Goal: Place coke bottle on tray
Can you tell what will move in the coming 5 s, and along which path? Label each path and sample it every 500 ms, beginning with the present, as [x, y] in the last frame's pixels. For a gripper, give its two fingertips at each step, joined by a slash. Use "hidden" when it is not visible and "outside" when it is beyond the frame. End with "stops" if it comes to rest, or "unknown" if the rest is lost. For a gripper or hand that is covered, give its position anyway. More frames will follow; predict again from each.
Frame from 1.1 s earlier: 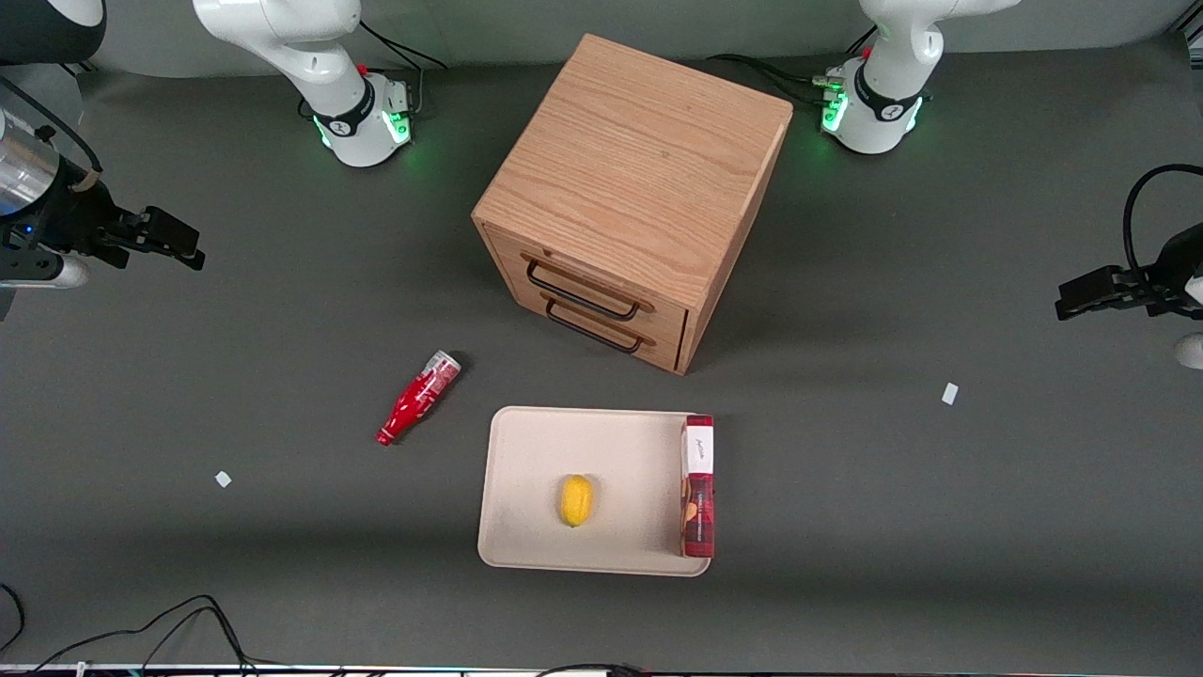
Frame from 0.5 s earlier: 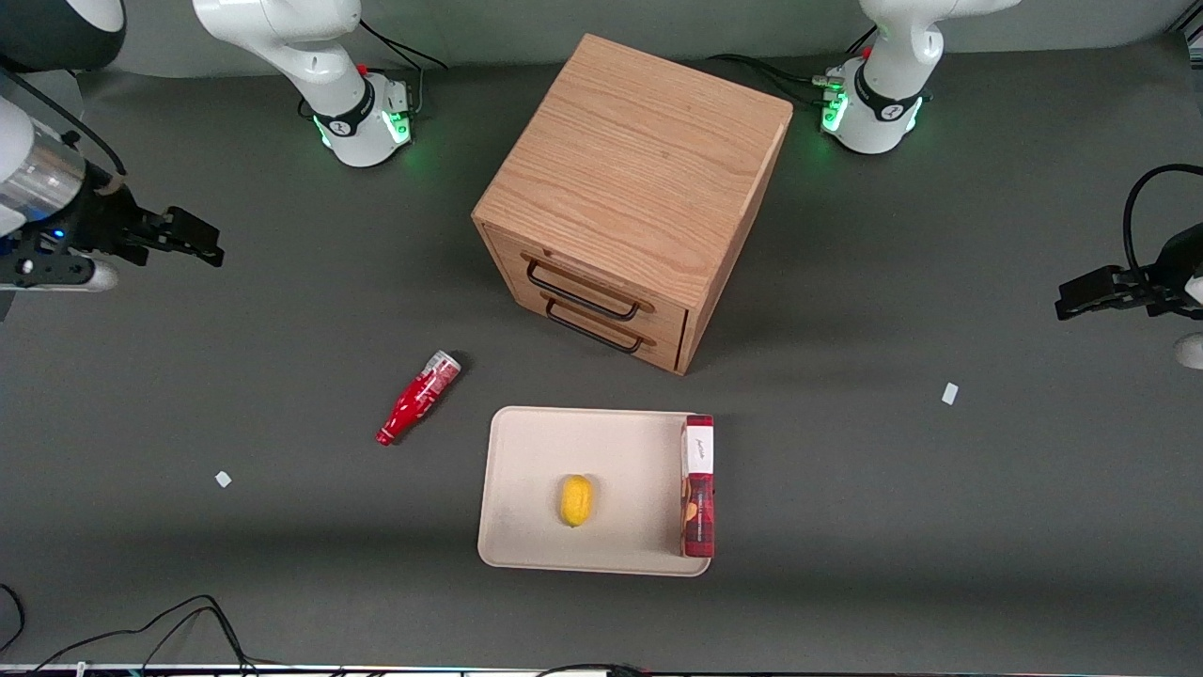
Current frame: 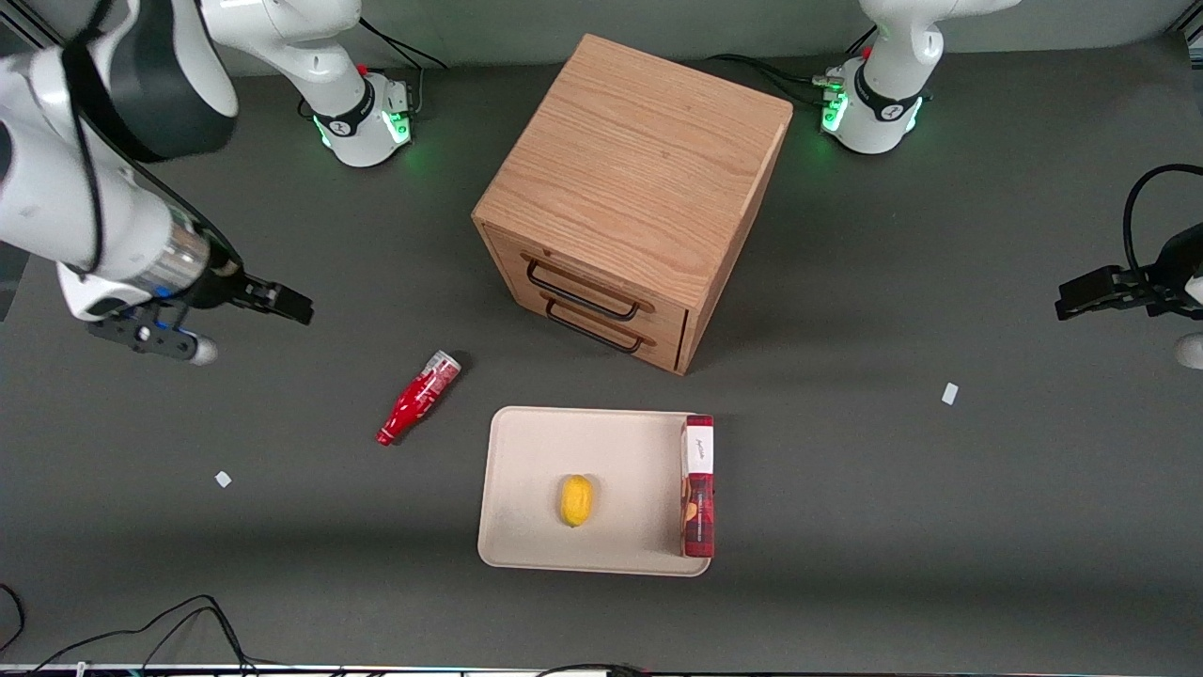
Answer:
red coke bottle: [419, 397] [419, 397] [419, 397] [419, 397] [419, 397] [419, 397] [416, 398] [390, 400] [361, 408] [418, 444] [485, 477]
gripper: [252, 303]/[310, 319] [342, 353]/[388, 378] [397, 364]/[435, 391] [408, 372]/[445, 398] [408, 377]/[443, 403] [413, 383]/[440, 402] [416, 386]/[437, 401] [387, 386]/[411, 401] [340, 390]/[373, 399] [413, 431]/[449, 428] [474, 480]/[506, 474]

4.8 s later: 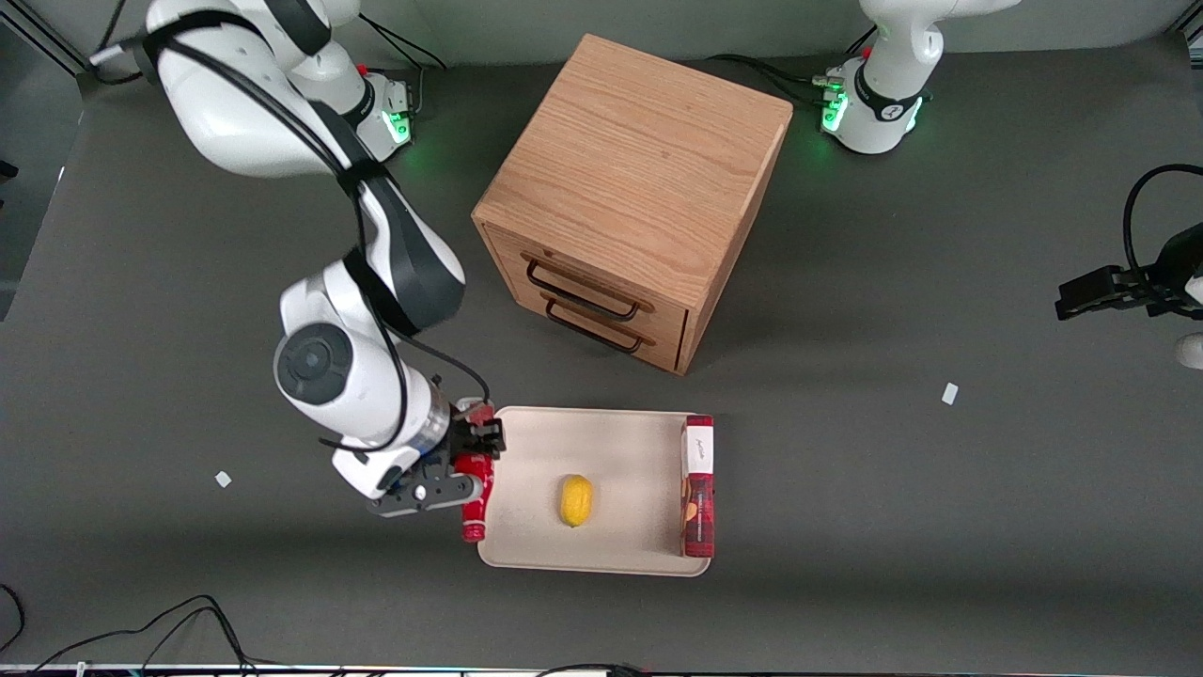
red coke bottle: [477, 470] [492, 485] [504, 496] [512, 498] [524, 498] stops
gripper: [463, 461]/[497, 454] [481, 481]/[511, 475] [493, 487]/[522, 482] [497, 491]/[527, 487] [489, 495]/[535, 489] [489, 495]/[536, 489] [479, 504]/[530, 498] [375, 482]/[430, 477] [236, 374]/[295, 372] [177, 267]/[237, 267] [138, 241]/[202, 242]

